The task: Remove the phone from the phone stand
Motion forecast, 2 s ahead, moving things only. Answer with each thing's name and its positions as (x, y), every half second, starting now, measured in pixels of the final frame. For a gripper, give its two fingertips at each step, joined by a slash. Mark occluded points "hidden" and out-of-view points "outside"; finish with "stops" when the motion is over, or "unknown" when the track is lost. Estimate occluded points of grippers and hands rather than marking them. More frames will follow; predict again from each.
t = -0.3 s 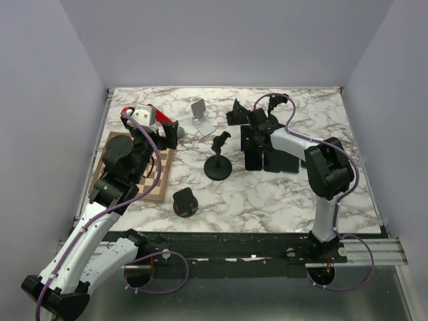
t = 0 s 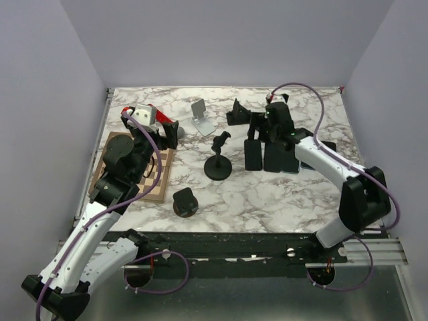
robot's left gripper: (152, 116)/(176, 121) (149, 116)/(174, 121) (117, 127)/(145, 130) (82, 142)/(115, 142) unknown
robot's right gripper: (249, 133)/(269, 133) (269, 119)/(290, 119) (308, 115)/(329, 118) (351, 115)/(373, 117) unknown

